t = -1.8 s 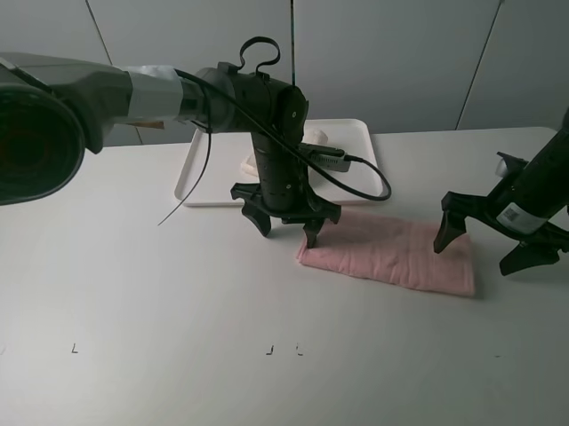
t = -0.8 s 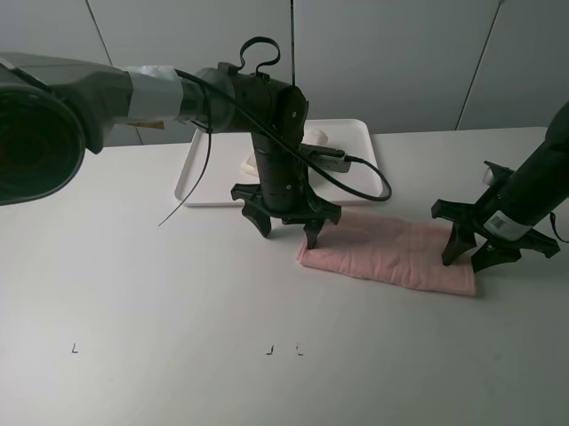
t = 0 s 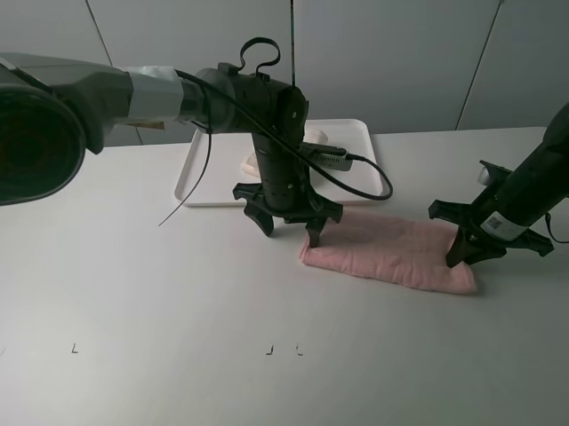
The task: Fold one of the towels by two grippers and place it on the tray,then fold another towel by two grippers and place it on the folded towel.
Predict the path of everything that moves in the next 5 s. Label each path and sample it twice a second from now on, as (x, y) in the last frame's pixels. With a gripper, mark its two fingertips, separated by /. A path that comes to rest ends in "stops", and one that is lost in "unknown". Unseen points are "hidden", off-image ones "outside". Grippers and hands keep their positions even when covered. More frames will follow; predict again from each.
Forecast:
pink towel: (391, 249) (391, 247) (372, 238) (351, 235) (344, 234) (341, 234) stops
left gripper: (269, 236)/(313, 247) (270, 235)/(314, 246) (271, 236)/(314, 246) (266, 235)/(310, 243) (266, 221)/(310, 227) (269, 201)/(314, 204) (271, 182)/(315, 182) (270, 179)/(314, 177) (269, 177)/(312, 173) stops
right gripper: (449, 266)/(457, 264) (450, 258)/(457, 256) (406, 225)/(413, 225) (362, 216)/(369, 218) (344, 214)/(350, 220) (335, 212)/(340, 223) (321, 198)/(336, 219) (334, 199)/(354, 220) (351, 205)/(373, 224) (364, 212)/(387, 230) (360, 225)/(380, 238)

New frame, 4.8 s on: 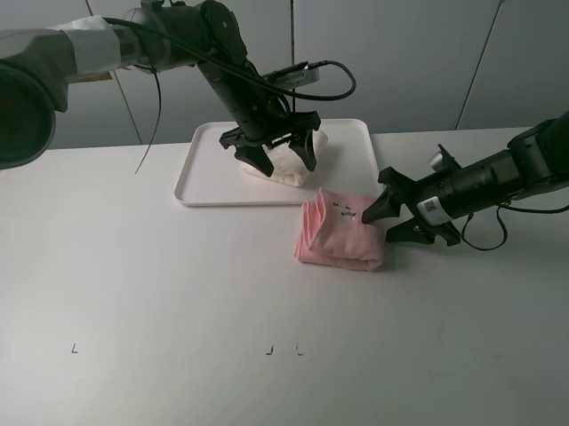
pink towel: (340, 233) (336, 233) (328, 232) (323, 212) (308, 128) (275, 52) (280, 135) stops
left gripper: (269, 176)/(312, 171) (268, 177)/(311, 173) (257, 185)/(292, 184) (232, 200)/(238, 195) (219, 191)/(214, 185) (219, 187)/(214, 181) (218, 188)/(214, 182) (214, 190)/(210, 184) (210, 192)/(206, 186) (207, 193)/(203, 187) outside
right gripper: (362, 221)/(386, 239) (357, 230)/(370, 237) (348, 225)/(355, 227) (340, 195)/(346, 199) (320, 105)/(326, 109) (288, 29)/(294, 33) (291, 122)/(297, 126) (325, 128)/(348, 133) (359, 134)/(399, 139) (384, 138)/(436, 143) outside

